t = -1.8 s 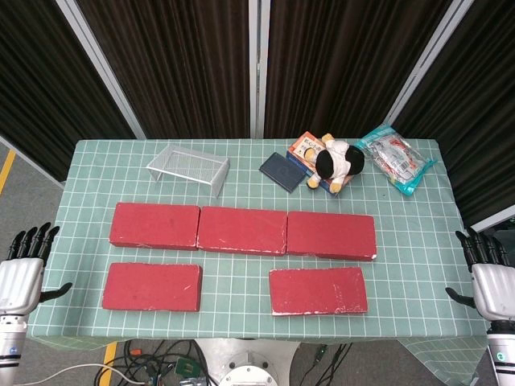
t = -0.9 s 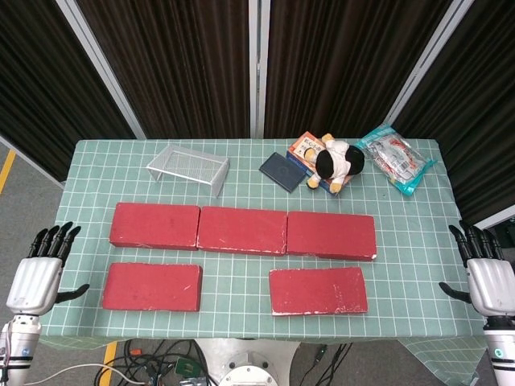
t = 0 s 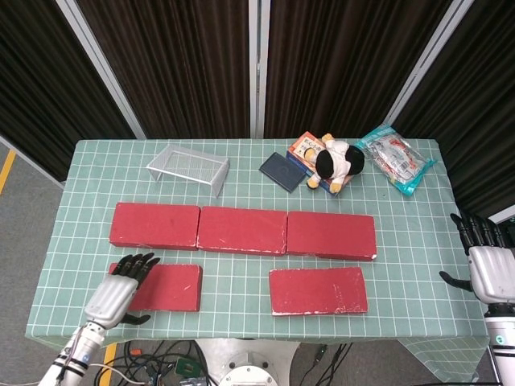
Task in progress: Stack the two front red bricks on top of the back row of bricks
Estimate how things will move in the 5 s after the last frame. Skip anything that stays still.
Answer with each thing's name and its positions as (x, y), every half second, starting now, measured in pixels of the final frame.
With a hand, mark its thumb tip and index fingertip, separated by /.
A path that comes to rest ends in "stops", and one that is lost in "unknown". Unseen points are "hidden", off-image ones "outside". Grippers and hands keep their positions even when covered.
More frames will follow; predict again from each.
red brick: (152, 287) (152, 287) (152, 287) (153, 288) (155, 286) (160, 253) (180, 227) (184, 225) stops
left robot hand: (150, 317)/(159, 259) (160, 315)/(172, 260) (166, 313)/(180, 261) (166, 313)/(179, 260) (169, 312)/(183, 258) (174, 281)/(189, 227) (193, 253)/(209, 202) (198, 248)/(213, 200) stops
right robot hand: (440, 273)/(451, 214) (441, 273)/(451, 215) (441, 273)/(452, 216) (442, 272)/(454, 216) (444, 271)/(458, 215) (449, 269)/(466, 213) (449, 265)/(466, 208) (448, 266)/(466, 210) (446, 268)/(462, 211) stops

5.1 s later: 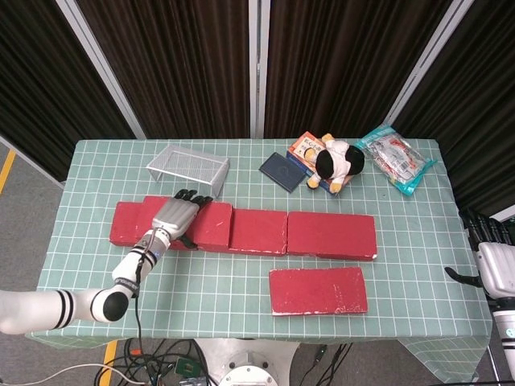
left robot hand: (196, 246)/(212, 198) (196, 246)/(211, 199) (195, 248)/(211, 199) (195, 249)/(211, 198) (173, 249)/(186, 194) (114, 271)/(110, 213) (80, 294)/(66, 235) (73, 301)/(58, 243) (71, 303)/(56, 245) stops
right robot hand: (446, 269)/(459, 211) (446, 269)/(459, 212) (446, 269)/(459, 213) (447, 269)/(462, 214) (443, 271)/(455, 215) (414, 290)/(408, 234) (373, 309)/(354, 256) (343, 318)/(318, 268) (331, 317)/(308, 267) (323, 317)/(300, 266) (319, 316)/(297, 263)

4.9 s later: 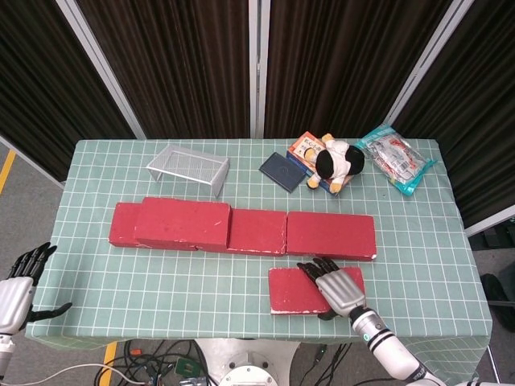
red brick with chipped paint: (317, 290) (317, 288) (320, 250) (299, 234) (283, 225) (278, 226) (276, 226) (276, 227) stops
right robot hand: (319, 316)/(297, 264) (318, 314)/(299, 260) (319, 277)/(305, 220) (299, 259)/(281, 206) (285, 249)/(264, 199) (280, 250)/(260, 201) (277, 250)/(259, 201) (276, 250)/(259, 201) stops

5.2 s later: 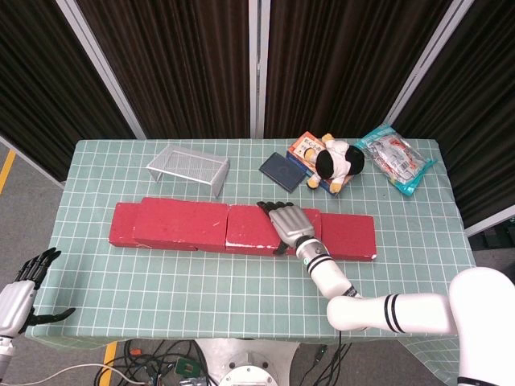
robot's right hand: (270, 230) (268, 230) (267, 228) (266, 227) (266, 227) (266, 226) (266, 226) (265, 225) (265, 226) (263, 225) (269, 220)

